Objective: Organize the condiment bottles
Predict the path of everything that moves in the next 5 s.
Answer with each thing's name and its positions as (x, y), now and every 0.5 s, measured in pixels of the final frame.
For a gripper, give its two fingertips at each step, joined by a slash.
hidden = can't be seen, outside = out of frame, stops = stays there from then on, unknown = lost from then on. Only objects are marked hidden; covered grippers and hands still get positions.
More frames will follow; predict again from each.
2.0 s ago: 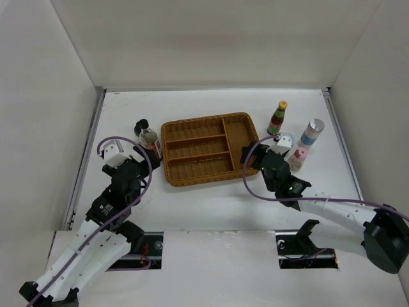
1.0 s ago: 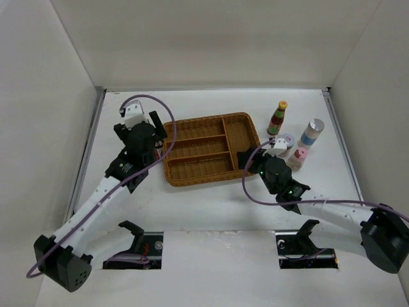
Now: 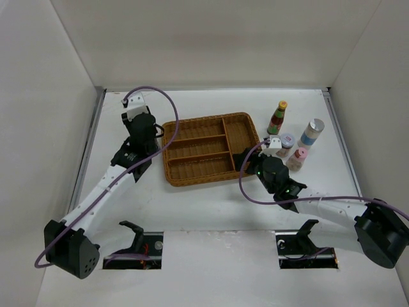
clear bottle with red label: hidden (166, 115) (174, 118) (176, 121) stops
robot's left gripper: (136, 120)/(144, 118) (155, 98)/(162, 97) (163, 98)/(170, 97) (166, 104)/(173, 103) (158, 113)/(179, 109) (129, 130)/(148, 119) (134, 134)/(149, 125) (131, 142)/(144, 135) (161, 155)/(175, 152) (170, 165)/(184, 164) (164, 164)/(188, 163)
robot's right gripper: (233, 155)/(249, 154) (233, 155)/(248, 154) (233, 155)/(248, 155) (232, 155)/(248, 155) (232, 156)/(248, 155) (232, 156)/(249, 155) (230, 156)/(249, 155) (230, 156)/(249, 155) (232, 154)/(250, 154) (233, 154)/(251, 154) (260, 125)/(267, 127)

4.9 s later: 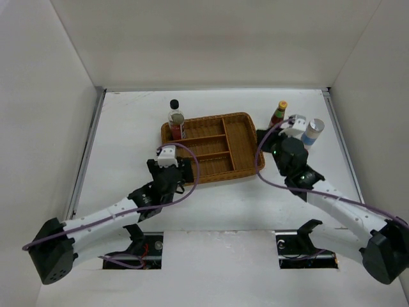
yellow-capped sauce bottle: (277, 119) (277, 119) (278, 119) (273, 106) (245, 109) (235, 119) stops
silver-lidded shaker with blue label: (311, 134) (311, 134) (311, 134) (311, 134) (311, 134) (311, 134) (311, 134) (311, 134) (310, 132) (300, 127) (259, 131)
robot's left gripper: (165, 165)/(189, 165) (138, 160)/(158, 150) (139, 163)/(157, 152) (141, 161)/(160, 152) (143, 161)/(161, 152) (144, 160)/(162, 152) stops
robot's right gripper: (258, 129)/(264, 131) (273, 101)/(293, 109) (277, 104)/(285, 106) (274, 91)/(283, 93) (244, 95)/(252, 96) (234, 105)/(242, 105) (234, 106)/(255, 106) (303, 126)/(324, 138) (308, 118)/(326, 130) (307, 107)/(321, 115) (246, 130)/(262, 131)

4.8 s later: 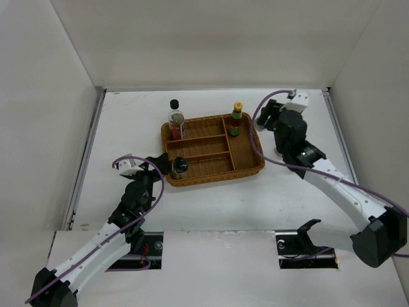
silver-lidded shaker with blue label: (265, 119) (249, 152) stops
short white-lidded jar: (284, 145) (284, 145) (284, 145) (284, 145) (284, 145) (286, 130) (236, 135) (201, 142) (202, 145) stops
robot's right gripper: (264, 108)/(280, 111) (243, 144)/(259, 144) (248, 134)/(269, 137) (285, 130)/(305, 139) (280, 138)/(295, 142) (283, 121)/(298, 125) (214, 107)/(230, 105) (193, 137)/(208, 132) (192, 142)/(209, 137) (255, 111)/(277, 115) (293, 144)/(313, 156)

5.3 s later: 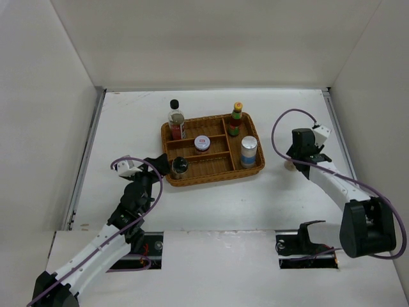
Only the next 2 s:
pink-capped spice jar: (294, 159) (251, 146) (224, 143) (223, 152) (222, 161)
robot's left gripper: (146, 162)/(164, 154) (146, 162)/(164, 154) (142, 162)/(159, 152) (141, 164)/(159, 154) (138, 166)/(155, 155)
robot's right gripper: (295, 151)/(305, 157) (277, 121)/(290, 125) (210, 148)/(222, 145) (217, 159)/(229, 156) (219, 142)/(241, 138)

